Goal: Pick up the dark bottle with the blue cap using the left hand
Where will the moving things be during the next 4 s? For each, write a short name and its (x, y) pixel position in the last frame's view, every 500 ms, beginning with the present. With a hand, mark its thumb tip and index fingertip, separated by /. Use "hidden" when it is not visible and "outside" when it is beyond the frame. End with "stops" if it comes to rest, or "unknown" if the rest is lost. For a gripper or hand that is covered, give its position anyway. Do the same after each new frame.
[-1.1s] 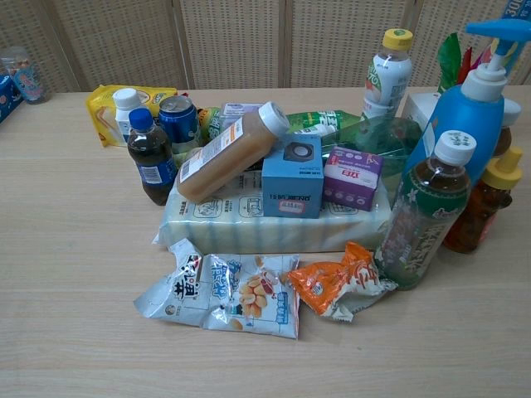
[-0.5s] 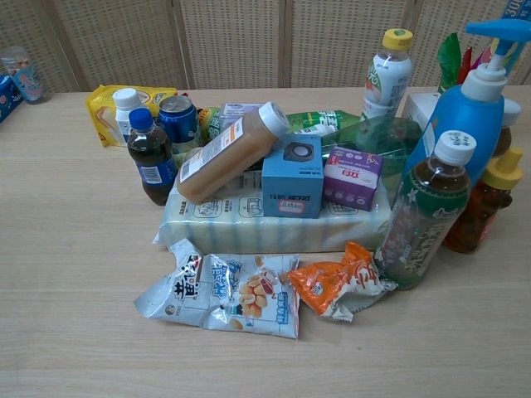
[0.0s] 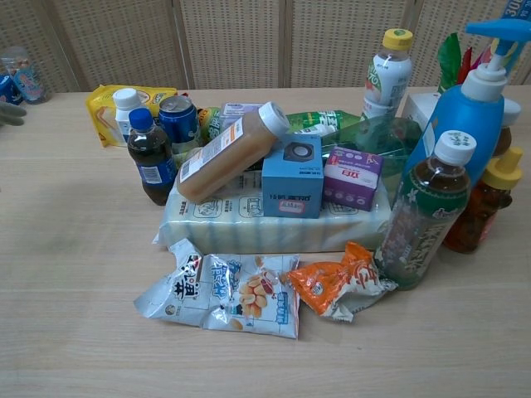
dark cola bottle with blue cap: (153, 158) (153, 158) (153, 158) (153, 158) (154, 163) (110, 116) (49, 46) (6, 13) (4, 4)
left robot hand: (0, 190)/(26, 112) (105, 173)/(119, 106) (140, 175)/(144, 117) (149, 163)/(150, 120) (147, 151)/(151, 124) (96, 100)/(99, 76) (58, 46)/(61, 23) outside outside

